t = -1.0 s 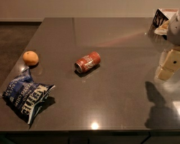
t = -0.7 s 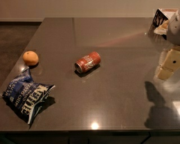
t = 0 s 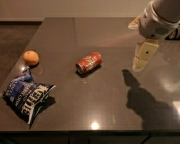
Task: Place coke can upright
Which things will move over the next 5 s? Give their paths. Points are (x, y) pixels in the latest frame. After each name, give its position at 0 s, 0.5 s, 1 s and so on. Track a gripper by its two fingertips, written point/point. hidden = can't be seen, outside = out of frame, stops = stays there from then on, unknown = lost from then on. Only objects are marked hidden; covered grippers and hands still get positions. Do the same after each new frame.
red coke can: (89, 63) (88, 63) (88, 63) (88, 63) (88, 62) (88, 63) (89, 63) (90, 63) (91, 60) (92, 53) (92, 49)
robot gripper: (136, 69)/(129, 27) (123, 66)/(110, 29) (113, 65)/(96, 33) (109, 68)/(85, 40) (105, 72)/(79, 47) (103, 75)/(76, 52) (97, 75)/(77, 56) (91, 73)/(81, 59) (91, 69)/(83, 56) (90, 61)/(84, 48) (87, 55)/(84, 43)

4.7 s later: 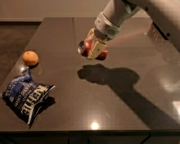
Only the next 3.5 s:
red coke can: (93, 50) (91, 48) (90, 47) (89, 48) (89, 49) (87, 51) (86, 53) (86, 53)
robot gripper: (89, 58)/(85, 45) (85, 54)/(83, 41) (83, 51)/(83, 40) (83, 50)/(83, 40) (82, 50)/(83, 41) (81, 53)/(82, 44) (80, 54)/(81, 46) (80, 55)/(81, 46)

